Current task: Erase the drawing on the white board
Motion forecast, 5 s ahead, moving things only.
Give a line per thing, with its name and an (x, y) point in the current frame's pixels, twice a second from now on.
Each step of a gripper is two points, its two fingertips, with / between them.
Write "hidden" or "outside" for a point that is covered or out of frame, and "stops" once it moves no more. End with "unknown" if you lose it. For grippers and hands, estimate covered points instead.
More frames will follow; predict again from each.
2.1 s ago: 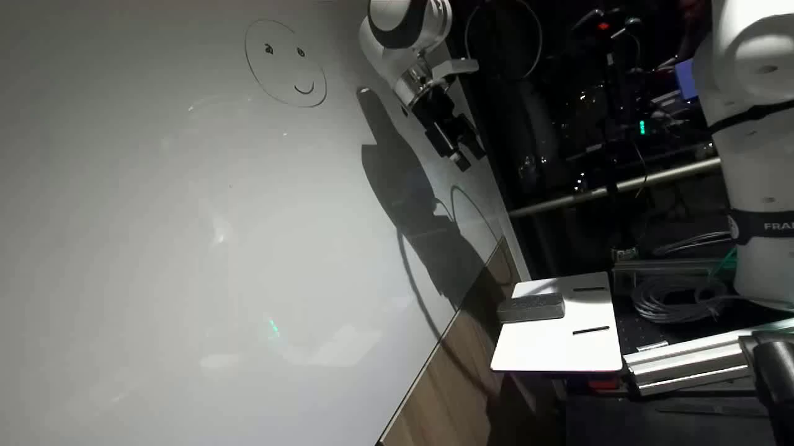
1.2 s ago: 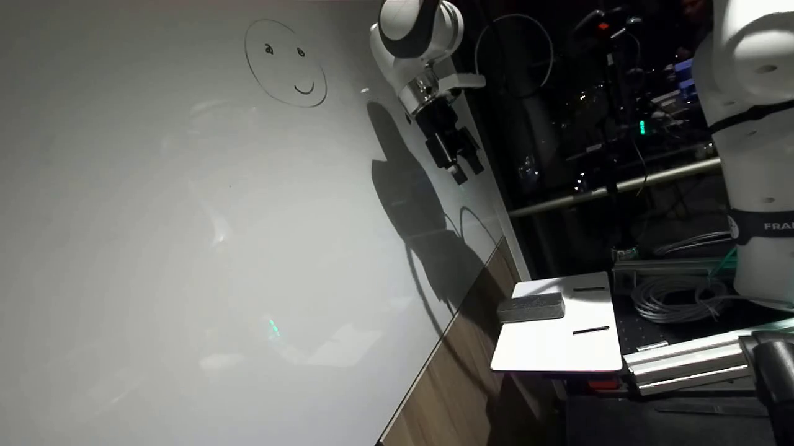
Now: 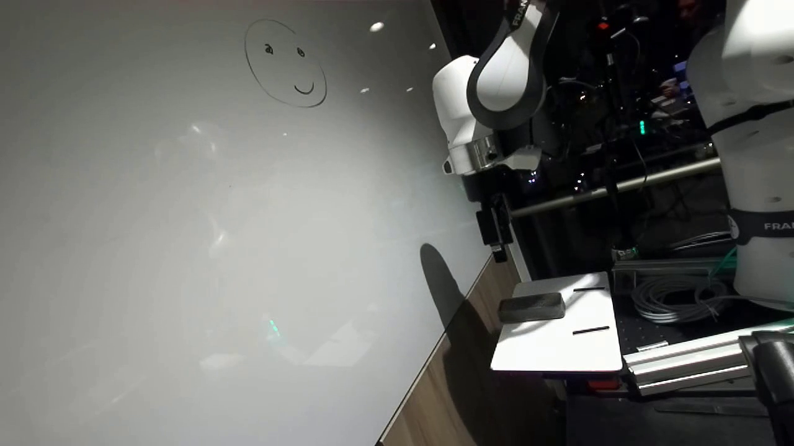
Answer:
dark gray whiteboard eraser: (531, 308) (531, 308) (531, 308) (531, 308) (531, 308) (527, 304) (500, 277) (448, 222) (398, 167) (363, 127) (351, 117)
gripper: (508, 243)/(503, 260) (516, 270)/(511, 291) (521, 279)/(518, 302) (520, 285)/(517, 309) (524, 295)/(522, 314) (523, 299)/(522, 314) (501, 275)/(498, 288) (440, 209)/(432, 218) (398, 163)/(387, 169) (365, 122)/(349, 124) (354, 111)/(337, 112)

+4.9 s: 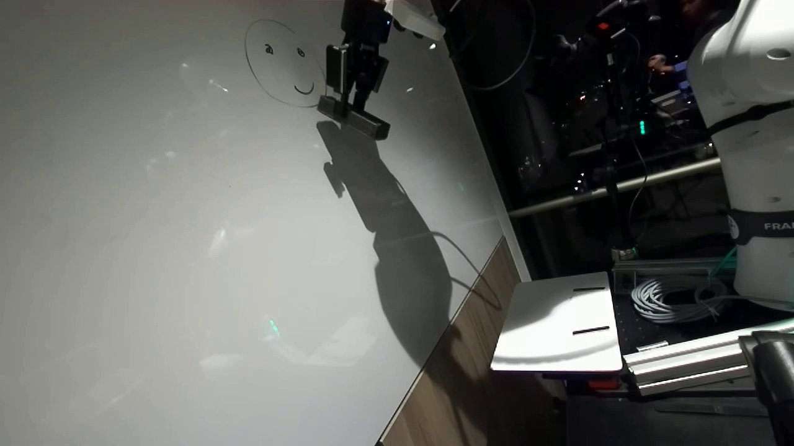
dark gray whiteboard eraser: (354, 118) (345, 114) (341, 116) (338, 118) (325, 89) (319, 71) (304, 49) (282, 41) (273, 79) (280, 98) (285, 83)
gripper: (357, 114)/(341, 115) (349, 109)/(332, 111) (348, 124)/(332, 128) (343, 113)/(326, 117) (328, 77)/(310, 79) (328, 62)/(310, 65) (322, 41)/(303, 44) (286, 19)/(262, 17) (286, 74)/(262, 75) (292, 91)/(269, 93) (298, 73)/(276, 74)

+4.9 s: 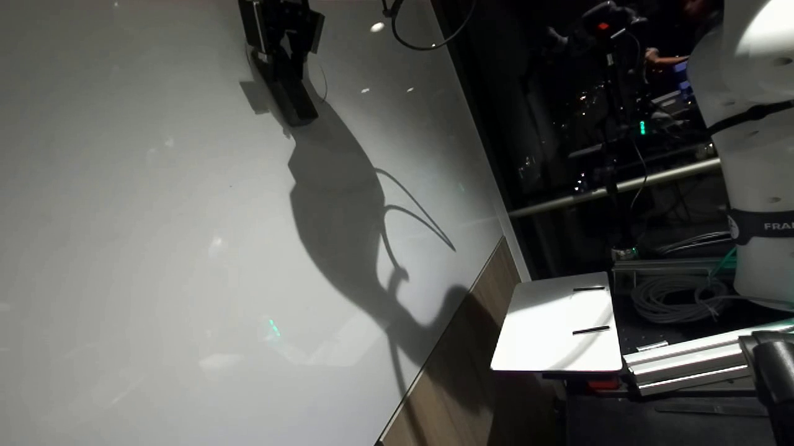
dark gray whiteboard eraser: (284, 87) (293, 63) (288, 51) (269, 53) (247, 61) (247, 62) (269, 53) (292, 49) (313, 54) (332, 68) (352, 92)
gripper: (297, 78)/(274, 79) (307, 50)/(285, 51) (307, 46)/(285, 46) (263, 25)/(237, 23) (254, 52)/(228, 53) (259, 53)/(233, 54) (282, 44)/(259, 46) (304, 34)/(282, 37) (321, 44)/(302, 49) (339, 58)/(322, 65) (360, 83)/(346, 92)

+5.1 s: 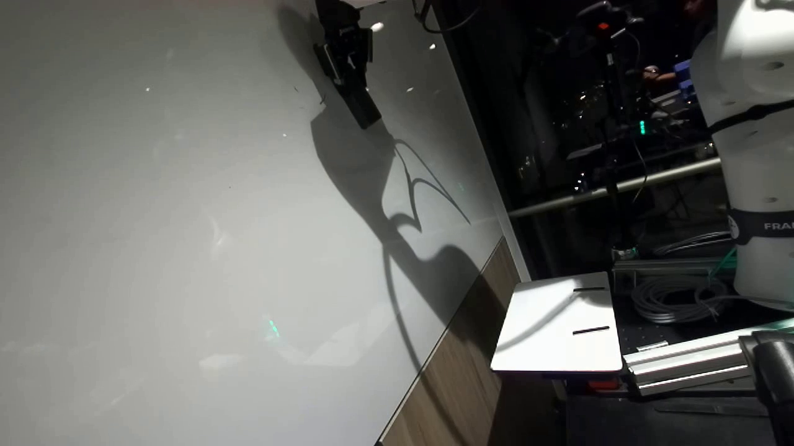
dark gray whiteboard eraser: (355, 95) (358, 109) (345, 108) (310, 96) (276, 86) (286, 95) (354, 132) (425, 167) (485, 221) (516, 255) (529, 276)
gripper: (362, 87)/(348, 96) (365, 100)/(352, 110) (352, 98)/(338, 107) (318, 84)/(301, 92) (283, 72)/(262, 78) (289, 81)/(268, 87) (359, 118)/(345, 128) (429, 154)/(420, 166) (488, 215)/(483, 229) (526, 244)/(523, 260) (535, 265)/(532, 281)

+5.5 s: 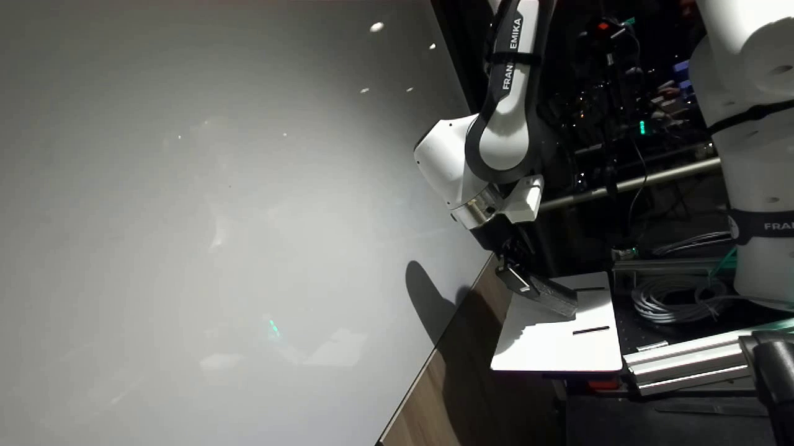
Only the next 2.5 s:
dark gray whiteboard eraser: (541, 295) (540, 298) (537, 311) stops
gripper: (537, 277)/(534, 294) (534, 281)/(531, 305) (524, 278)/(519, 306) (520, 268)/(514, 291) (510, 225)/(506, 239) (498, 195)/(499, 205)

